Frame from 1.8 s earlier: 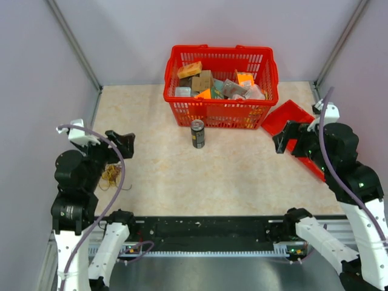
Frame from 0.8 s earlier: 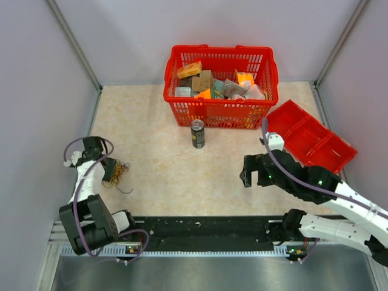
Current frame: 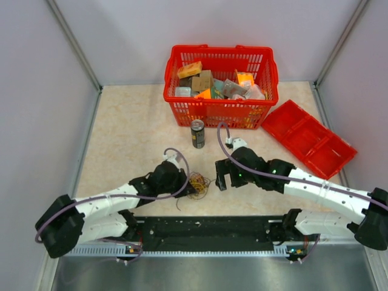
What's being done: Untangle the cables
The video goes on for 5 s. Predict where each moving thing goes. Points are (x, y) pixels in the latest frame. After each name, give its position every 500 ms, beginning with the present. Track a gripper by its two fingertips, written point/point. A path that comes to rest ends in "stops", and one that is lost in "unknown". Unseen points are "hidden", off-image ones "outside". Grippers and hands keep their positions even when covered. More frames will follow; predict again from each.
thin pink cable: (197, 181) (195, 183) (193, 184) (193, 184) (192, 182) (179, 167) (155, 163) (159, 166) (173, 169) (185, 172) (198, 176)
thin yellow cable: (197, 184) (195, 186) (193, 187) (193, 188) (192, 188) (202, 182) (207, 182) stops
thin yellow cable: (197, 185) (195, 187) (193, 188) (193, 189) (192, 189) (203, 183) (208, 183) (209, 184) stops
thin brown cable: (199, 184) (198, 183) (196, 183) (196, 184) (195, 184) (204, 182) (211, 181) (212, 180) stops
thin purple cable: (195, 186) (194, 189) (194, 190) (193, 190) (193, 190) (201, 185) (205, 183) stops
robot's left gripper: (196, 191)/(196, 191) (185, 183)/(196, 181) (168, 174)/(181, 170) (189, 171)/(196, 171) (196, 169)/(196, 169) (172, 144)/(172, 144) (98, 141)/(98, 141) (176, 150)/(176, 150) (174, 152)/(174, 152) (160, 145)/(160, 145) (191, 161)/(191, 161)
robot's right gripper: (217, 183)/(236, 176) (214, 186)/(226, 181) (195, 187)/(206, 182) (198, 190)/(204, 187) (196, 189)/(205, 185) (214, 185)/(215, 185) (233, 184)/(233, 184) (220, 178)/(233, 171) (188, 192)/(195, 178) (181, 195)/(181, 194) (193, 155)/(193, 154)

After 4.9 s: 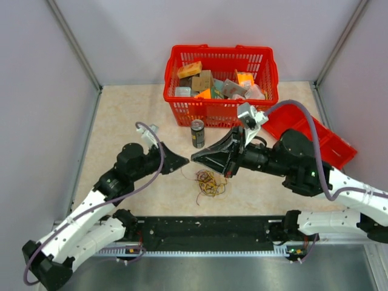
thin pink cable: (193, 175) (235, 182) (255, 186) (257, 191) (257, 193) (256, 195) hidden hidden (320, 144) (321, 149) (322, 154)
robot's left gripper: (187, 160)/(187, 160) (232, 169)/(232, 169) (217, 169)/(233, 170) (187, 167)/(202, 170) (190, 170)/(206, 173) stops
robot's right gripper: (191, 157)/(191, 157) (227, 166)/(227, 166) (257, 168)/(257, 168) (255, 179)/(257, 179) (244, 179)/(265, 184) (255, 188)/(274, 196) (261, 191)/(261, 192) (280, 162)/(280, 162) (336, 140)/(336, 141) (326, 151)/(327, 154) (332, 158)/(333, 160)

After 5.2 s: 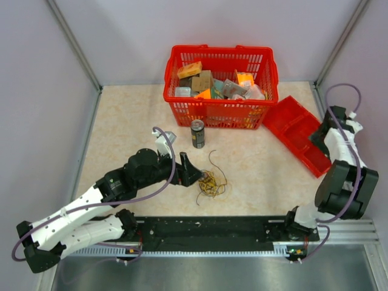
thin yellow cable: (209, 184) (209, 184) (209, 184) (209, 184) (210, 178) (184, 168) (177, 173) (176, 170) (180, 157) (191, 164) (270, 139)
thin yellow cable: (210, 185) (210, 185) (209, 185) (210, 185) (211, 180) (209, 179) (202, 185) (202, 186) (196, 184) (194, 187) (193, 187)
thin brown cable: (213, 178) (213, 178) (212, 177) (212, 177) (209, 173) (205, 176) (199, 181) (198, 183) (192, 183) stops
thin purple cable: (207, 184) (207, 184) (206, 184) (207, 184) (208, 179) (212, 180) (205, 187) (204, 188) (200, 189) stops
robot's left gripper: (187, 169)/(203, 173) (183, 166)/(200, 170) (180, 180)/(197, 180) (197, 187)/(204, 187) (194, 171)/(194, 171) (130, 139)/(130, 139) (150, 141)/(150, 141) (142, 144)/(142, 144) (144, 148)/(144, 148) (177, 160)/(177, 160) (189, 163)/(200, 165)
robot's right gripper: (316, 146)/(332, 161) (289, 134)/(310, 146) (218, 189)/(231, 186) (221, 175)/(232, 174) (225, 188)/(225, 188) (239, 189)/(241, 189) (206, 182)/(219, 171) (170, 184)/(177, 173) (160, 159)/(160, 159) (179, 143)/(179, 143) (262, 106)/(262, 106)

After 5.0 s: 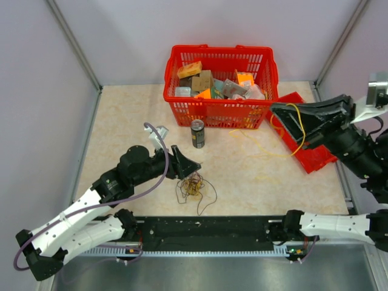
thin yellow cable: (276, 136) (248, 155) (258, 176) (249, 185) (245, 189) (243, 187) (262, 152) (287, 122) (293, 129) (298, 132) (302, 131)
robot's left gripper: (189, 163)/(200, 165) (188, 164)/(199, 166) (185, 165)/(196, 167) (185, 167)/(196, 169) (185, 167)/(197, 169) (185, 170)/(196, 172) (184, 171)/(195, 172) (183, 170)/(193, 173) (181, 171)/(191, 173) (182, 173)/(192, 175) (179, 179)/(190, 181)
robot's right gripper: (269, 104)/(269, 104) (252, 128)/(252, 128) (256, 163)/(257, 163) (237, 176)/(255, 175) (233, 172)/(253, 173) (242, 185)/(247, 185) (261, 154)/(261, 154) (312, 108)/(313, 108) (308, 127)/(308, 127) (309, 132)/(310, 133) (296, 128)/(306, 136)

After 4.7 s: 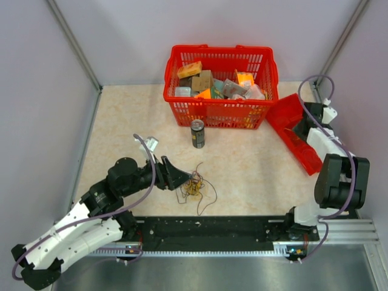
thin yellow cable: (193, 187) (193, 187) (193, 187) (194, 186) (195, 186) (195, 186) (194, 187) (198, 174) (213, 172) (228, 174) (229, 175)
thin brown cable: (190, 184) (190, 184) (190, 184) (191, 184) (192, 184) (192, 184) (189, 184) (178, 177) (153, 178) (137, 181) (152, 181)
thin purple cable: (198, 189) (198, 189) (198, 189) (198, 189) (199, 189) (199, 189) (198, 189) (189, 179) (181, 186) (176, 197) (182, 196)
robot's left gripper: (182, 173)/(192, 176) (173, 185)/(186, 187) (175, 199)/(189, 198) (184, 195)/(195, 194) (185, 193)/(196, 192) (186, 189)/(195, 188) (180, 186)/(188, 184) (170, 177)/(170, 177) (122, 167)/(122, 167) (85, 170)/(85, 170) (132, 168)/(132, 168)
robot's right gripper: (299, 132)/(306, 138) (255, 150)/(266, 153) (212, 194)/(221, 190) (201, 191)/(204, 189) (204, 188)/(204, 188) (207, 189)/(211, 187) (207, 189)/(208, 189) (246, 164)/(246, 164) (283, 162)/(283, 162) (290, 163)/(290, 163) (307, 150)/(307, 150)

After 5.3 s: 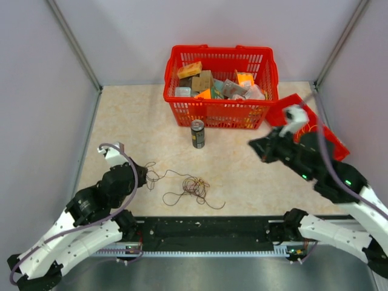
thin yellow cable: (213, 178) (207, 187) (203, 187) (196, 184) (207, 184) (218, 180) (216, 179) (215, 178) (215, 178) (216, 177) (219, 177)
thin brown cable: (170, 178) (171, 178) (171, 178) (172, 179) (177, 176) (179, 169) (191, 163) (211, 155) (231, 154) (276, 168) (255, 162)
thin purple cable: (193, 192) (193, 192) (192, 192) (191, 194) (185, 193) (184, 191) (182, 191) (181, 190) (182, 188) (185, 186) (186, 186)
robot's left gripper: (145, 168)/(145, 168) (150, 169)/(150, 169) (152, 167)/(152, 167) (152, 168)/(152, 168) (151, 173)/(165, 171) (183, 188)/(193, 186) (179, 186)/(187, 183) (165, 183)/(174, 178) (149, 176)/(156, 172) (150, 171)/(164, 167) (205, 180)/(219, 183)
robot's right gripper: (249, 141)/(249, 141) (217, 165)/(219, 164) (203, 176)/(215, 166) (177, 177)/(177, 177) (182, 162)/(182, 162) (175, 156)/(176, 156) (192, 134)/(192, 134) (251, 109)/(251, 109) (311, 117)/(311, 117) (295, 129)/(296, 129) (283, 131)/(283, 131)

